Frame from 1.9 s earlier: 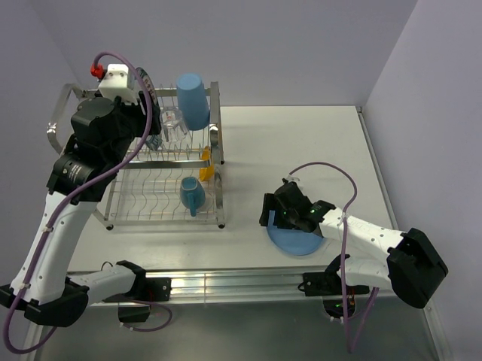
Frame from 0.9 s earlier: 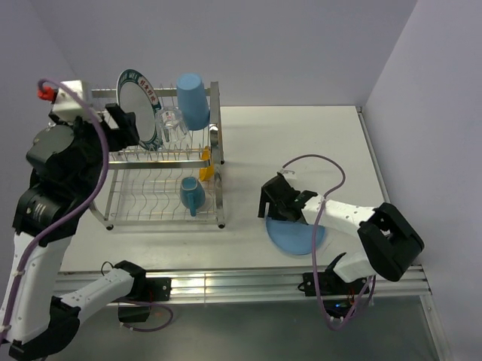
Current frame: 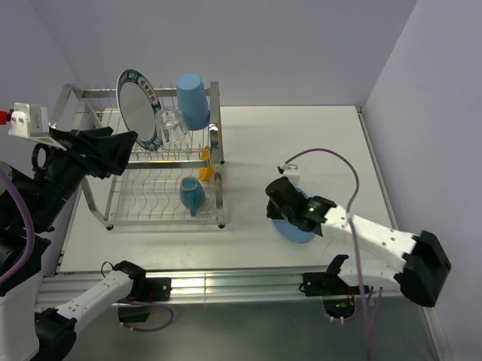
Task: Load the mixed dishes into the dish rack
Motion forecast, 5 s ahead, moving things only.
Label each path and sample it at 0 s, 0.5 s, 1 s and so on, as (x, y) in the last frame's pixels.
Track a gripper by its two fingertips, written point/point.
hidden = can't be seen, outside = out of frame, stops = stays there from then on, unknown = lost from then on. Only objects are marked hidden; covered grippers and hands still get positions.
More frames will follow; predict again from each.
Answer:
light blue plate: (294, 215) (292, 204) (286, 181) (271, 161) (256, 164) (260, 166) (262, 167) (263, 168) (245, 157) (180, 98) (118, 56)
robot's left gripper: (112, 127)/(135, 131) (165, 130)/(178, 134) (179, 120)/(191, 125) (229, 131)/(243, 136) (236, 138)/(251, 143) (238, 143)/(252, 148) (239, 157)/(246, 160) (241, 152)/(242, 153) (214, 136)/(215, 137) (159, 82)/(161, 82) (73, 60)/(77, 60)
robot's right gripper: (269, 207)/(269, 207) (276, 207)/(276, 207) (279, 184)/(279, 184) (261, 179)/(261, 179) (246, 189)/(246, 189) (240, 194)/(240, 194) (242, 201)/(242, 201) (236, 204)/(238, 200) (285, 180)/(307, 162) (286, 205)/(301, 190) (273, 222)/(273, 222)

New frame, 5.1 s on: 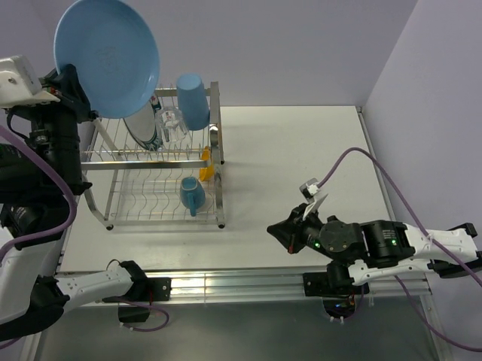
light blue plate: (107, 58) (55, 64) (59, 82) (92, 97) (119, 106) (119, 107) (125, 108) (126, 108) (121, 109) (125, 110) (127, 110)
robot's left gripper: (63, 65)/(66, 64) outside (27, 92)/(30, 90) (61, 96)/(64, 95) (90, 102)/(93, 102) (91, 106)/(94, 105) (92, 119)/(116, 117) (84, 124)/(117, 120) (79, 137)/(112, 130) (89, 151)/(121, 144) (119, 165)/(144, 164)
robot's right gripper: (267, 228)/(267, 228) (264, 233)/(264, 233) (269, 234)/(269, 234) (270, 235)/(270, 235) (271, 237)/(271, 237) (272, 237)/(272, 237) (272, 237)/(272, 237) (272, 237)/(272, 237) (271, 237)/(271, 237) (270, 238)/(270, 238) (266, 223)/(269, 222)

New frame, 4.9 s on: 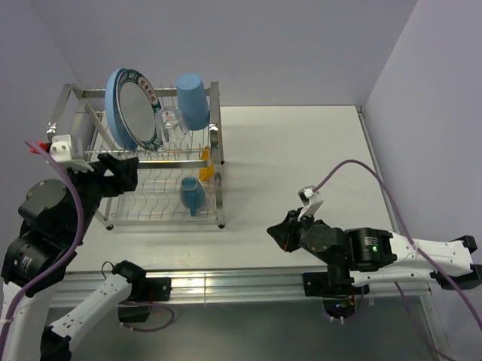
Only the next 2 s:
robot's left gripper: (109, 160)/(136, 157) (159, 188)/(173, 193) (175, 205)/(182, 213) (183, 212)/(190, 218) (197, 217)/(198, 222)
robot's right gripper: (267, 229)/(269, 228) (243, 215)/(266, 209) (249, 226)/(264, 215) (264, 224)/(273, 211) (262, 225)/(272, 214)

